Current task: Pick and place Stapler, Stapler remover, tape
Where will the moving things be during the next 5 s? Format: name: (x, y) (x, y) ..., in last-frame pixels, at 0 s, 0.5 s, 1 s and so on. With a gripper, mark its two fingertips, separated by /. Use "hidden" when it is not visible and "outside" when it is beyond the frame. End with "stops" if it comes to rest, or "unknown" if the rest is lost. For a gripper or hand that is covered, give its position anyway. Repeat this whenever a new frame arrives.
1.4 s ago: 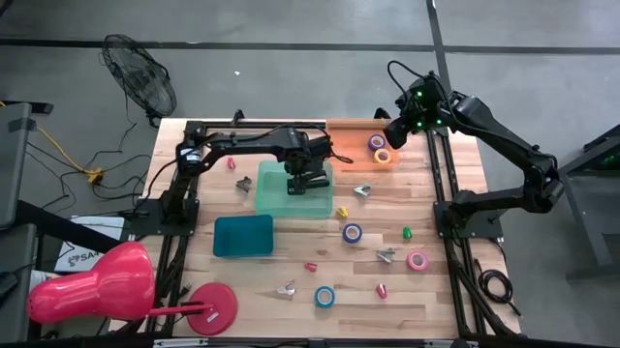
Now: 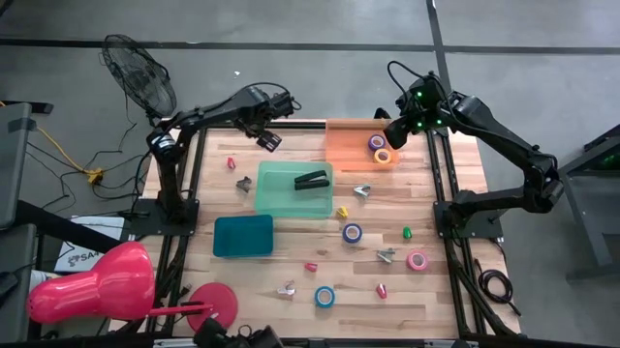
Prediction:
small pink stapler: (231, 163) (231, 163) (231, 163) (231, 163) (231, 163) (231, 163) hidden hidden hidden (287, 171) hidden
robot's left gripper: (245, 131)/(257, 140) (228, 146)/(242, 148) (225, 158)/(239, 156) (226, 161)/(239, 158) (226, 164)/(237, 161) (230, 164)/(234, 164) (239, 160)/(243, 160) (260, 153)/(263, 154) (277, 165)/(279, 168) (288, 174)/(289, 178) (286, 181)/(287, 184)

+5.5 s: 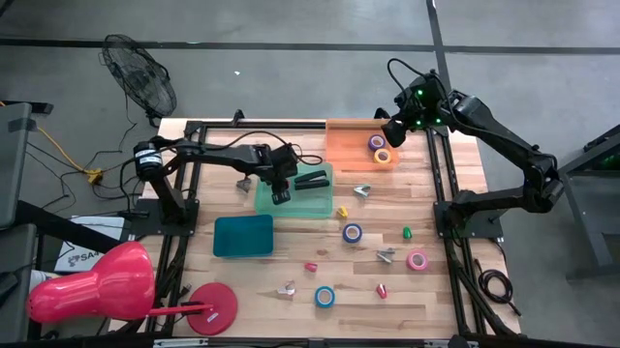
robot's left gripper: (285, 180)/(287, 187) (280, 170)/(284, 179) (260, 170)/(264, 179) (255, 169)/(259, 178) (256, 167)/(259, 176) (239, 179)/(241, 189) (237, 170)/(240, 179) (236, 164)/(240, 172) (226, 156)/(235, 158) (220, 170)/(229, 166) (229, 170)/(235, 163)

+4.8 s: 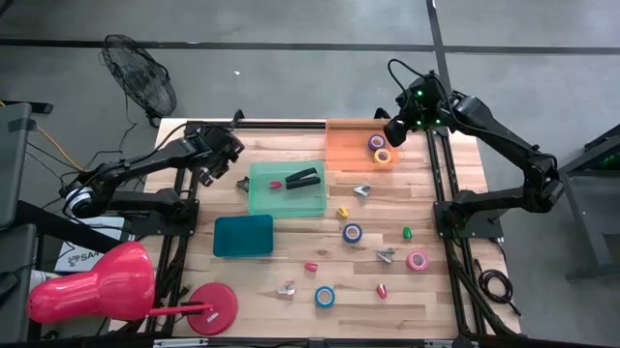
robot's left gripper: (229, 167)/(235, 160) (229, 174)/(234, 166) (237, 181)/(241, 173) (236, 186)/(240, 177) (236, 187)/(240, 179) (237, 187)/(241, 178) (238, 186)/(242, 177) (237, 185)/(241, 177) (238, 183)/(242, 175) (242, 185)/(246, 177) (242, 184)/(244, 180)

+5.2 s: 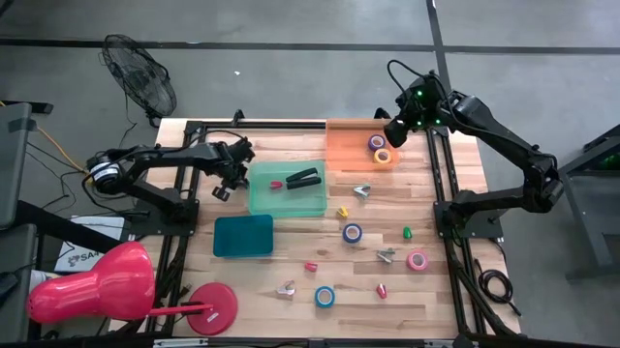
metal staple remover: (244, 184) hidden hidden hidden hidden hidden hidden hidden (250, 238) stops
robot's left gripper: (239, 183)/(241, 179) (232, 173)/(235, 170) (243, 167)/(246, 166) (252, 199)/(254, 200) (251, 222)/(253, 225) (251, 230)/(252, 234) (251, 228)/(252, 240) (249, 214)/(252, 231) (242, 182)/(251, 198) stops
robot's right gripper: (384, 128)/(394, 119) (385, 129)/(395, 120) (385, 130)/(395, 121) (386, 132)/(396, 123) (386, 132)/(396, 123) (386, 132)/(396, 123) (386, 132)/(396, 123) (385, 134)/(394, 124) (373, 157)/(378, 146) (368, 185)/(373, 173) (363, 200)/(365, 186)

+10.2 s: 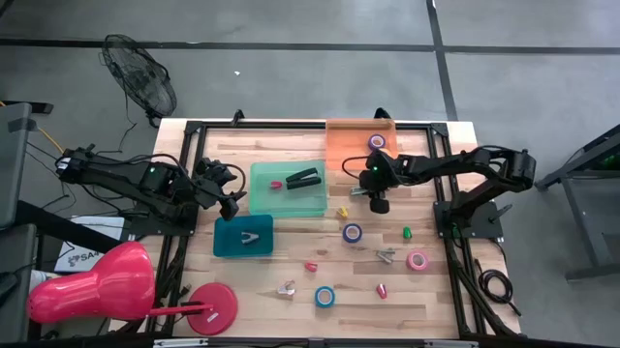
metal staple remover: (359, 191) (352, 189) (338, 185) (318, 178) (304, 173) (297, 174) (293, 176) (289, 176) (289, 175) (288, 175) hidden
robot's left gripper: (237, 177)/(246, 192) (237, 177)/(247, 192) (240, 177)/(249, 191) (258, 176)/(267, 191) (272, 171)/(280, 188) (285, 163)/(292, 180) (288, 162)/(295, 179) (288, 162)/(295, 179) (291, 170)/(293, 175) (290, 169)/(292, 174) (275, 178)/(277, 183)
robot's right gripper: (362, 193)/(362, 188) (354, 192)/(355, 188) (341, 189)/(342, 185) (321, 181)/(322, 176) (306, 177)/(307, 172) (301, 179)/(301, 173) (296, 182)/(296, 176) (293, 181)/(293, 175) (293, 181)/(293, 176) (295, 186)/(295, 177) (309, 188)/(310, 178)

